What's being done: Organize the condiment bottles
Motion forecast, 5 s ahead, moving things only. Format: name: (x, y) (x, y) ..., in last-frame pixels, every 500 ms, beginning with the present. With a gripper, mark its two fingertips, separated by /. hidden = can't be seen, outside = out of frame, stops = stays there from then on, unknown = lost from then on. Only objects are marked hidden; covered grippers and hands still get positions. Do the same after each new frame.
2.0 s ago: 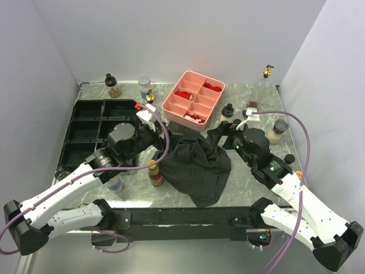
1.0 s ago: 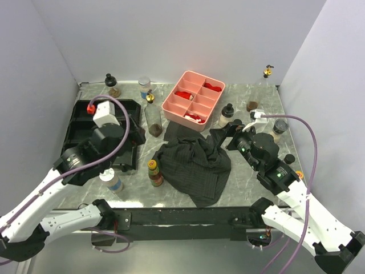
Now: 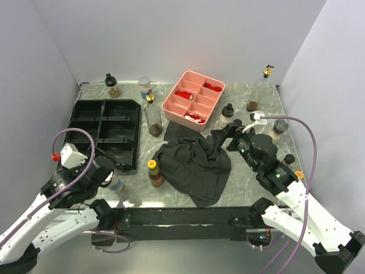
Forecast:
blue-label jar with silver lid: (112, 180) (112, 180) (112, 180) (112, 180) (114, 181) (113, 163) hidden (84, 102) (80, 104) (81, 106) (82, 107)
robot's left gripper: (99, 171)/(112, 154) (100, 172)/(113, 155) (96, 175)/(109, 156) (101, 179)/(112, 164) (103, 178)/(112, 166) (98, 161)/(109, 151) (110, 123)/(124, 119) (77, 95)/(90, 88) (71, 99)/(81, 92) (73, 103)/(83, 96) (67, 97)/(82, 86)
robot's right gripper: (212, 130)/(230, 130) (213, 130)/(231, 131) (214, 130)/(232, 132) (214, 130)/(233, 132) (214, 130)/(233, 132) (215, 130)/(233, 132) (210, 135)/(227, 134) (211, 148)/(225, 144) stops

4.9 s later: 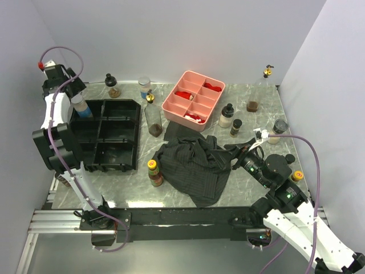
blue-label jar with silver lid: (145, 88) (145, 88) (145, 88) (145, 88) (145, 88) (145, 88) (145, 88) (137, 90) (124, 93) (111, 96) (99, 99)
robot's left gripper: (66, 97)/(81, 86) (84, 94)/(102, 85) (95, 95)/(114, 88) (112, 79)/(130, 74) (134, 75)/(150, 73) (138, 77)/(155, 79) (137, 83)/(153, 84) (140, 83)/(150, 83) (130, 75)/(141, 74) (96, 77)/(107, 74) (87, 91)/(99, 87)
robot's right gripper: (210, 149)/(223, 145) (213, 151)/(228, 147) (216, 153)/(231, 149) (219, 151)/(234, 146) (215, 151)/(229, 146) (214, 151)/(228, 145) (214, 150)/(228, 144) (214, 149)/(228, 144) (215, 150)/(229, 144) stops

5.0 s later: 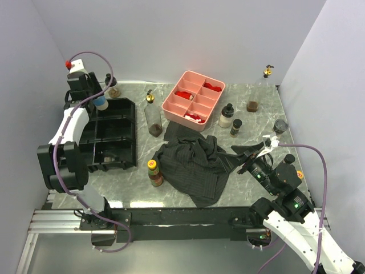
blue-label jar with silver lid: (98, 99) (93, 99) (90, 99) hidden hidden (88, 106) stops
robot's left gripper: (86, 91)/(98, 87) (79, 90)/(92, 86) (78, 91)/(90, 88) (81, 97)/(93, 94) (79, 96)/(94, 92) (78, 79)/(97, 73) (97, 74)/(113, 70) (107, 84)/(122, 80) (107, 80)/(121, 77) (111, 78)/(119, 77) (113, 77)/(122, 75)

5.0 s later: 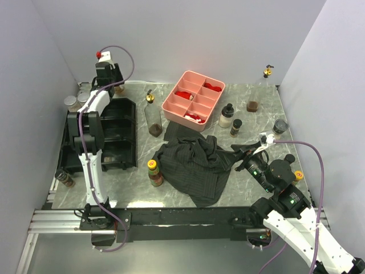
black-capped jar of brown spice: (117, 82) (129, 81) (143, 86) (144, 86) (145, 86) (146, 85) (150, 83) stops
robot's left gripper: (113, 78)/(122, 76) (115, 69)/(117, 69) (110, 79)/(119, 77) (124, 69)/(137, 68) (134, 87)/(146, 85) (136, 91)/(148, 90) (143, 87)/(147, 87) (140, 92)/(147, 91) (135, 74)/(149, 74) (139, 84)/(151, 84) (139, 77)/(151, 77)
robot's right gripper: (216, 149)/(230, 144) (216, 149)/(230, 144) (216, 150)/(230, 145) (213, 150)/(228, 145) (212, 149)/(227, 145) (212, 149)/(227, 145) (212, 149)/(227, 145) (213, 149)/(228, 145) (212, 147)/(227, 143) (209, 144)/(225, 141) (207, 142)/(224, 139)

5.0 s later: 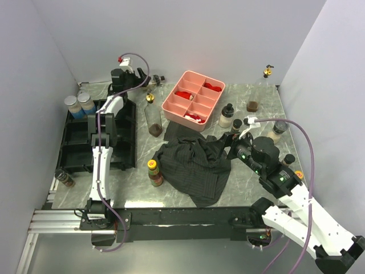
black-capped jar of brown spice: (152, 83) (154, 86) (154, 87) (152, 89) (139, 83) (132, 73) (119, 61) (120, 70) (121, 79) (123, 88) (125, 98)
robot's left gripper: (139, 77)/(151, 77) (144, 89)/(154, 88) (146, 91)/(155, 91) (141, 87)/(149, 85) (129, 82)/(136, 79) (115, 70)/(122, 65) (100, 59)/(104, 52) (103, 65)/(103, 58) (105, 73)/(106, 66) (111, 84)/(111, 77) (112, 92)/(113, 84)
robot's right gripper: (207, 142)/(224, 139) (212, 142)/(227, 139) (215, 143)/(230, 139) (215, 143)/(230, 140) (215, 142)/(230, 139) (211, 125)/(225, 123) (184, 92)/(198, 90) (150, 86)/(162, 80) (128, 98)/(143, 89) (123, 100)/(135, 92) (124, 105)/(135, 99)

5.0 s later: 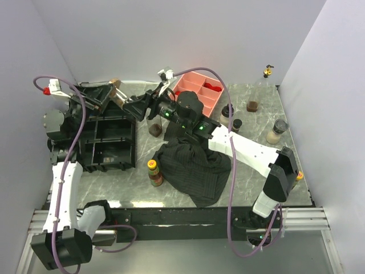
black-capped jar of brown spice: (125, 98) (140, 111) (173, 132) (184, 140) (184, 137) (182, 135) (169, 132) (123, 95) (108, 91) (105, 94) (106, 96)
robot's left gripper: (111, 92)/(113, 84) (112, 104)/(123, 100) (131, 115)/(144, 126) (167, 123)/(173, 143) (179, 126)/(184, 147) (182, 130)/(186, 145) (167, 127)/(174, 141) (117, 95)/(132, 98) (104, 93)/(118, 91) (102, 95)/(114, 92) (103, 98)/(115, 95)
robot's right gripper: (124, 105)/(135, 98) (143, 116)/(153, 110) (172, 130)/(183, 124) (182, 138)/(193, 132) (180, 136)/(190, 129) (178, 135)/(189, 128) (182, 110)/(198, 103) (199, 124)/(214, 117) (204, 136)/(218, 128) (202, 134)/(215, 125) (203, 133)/(216, 124)

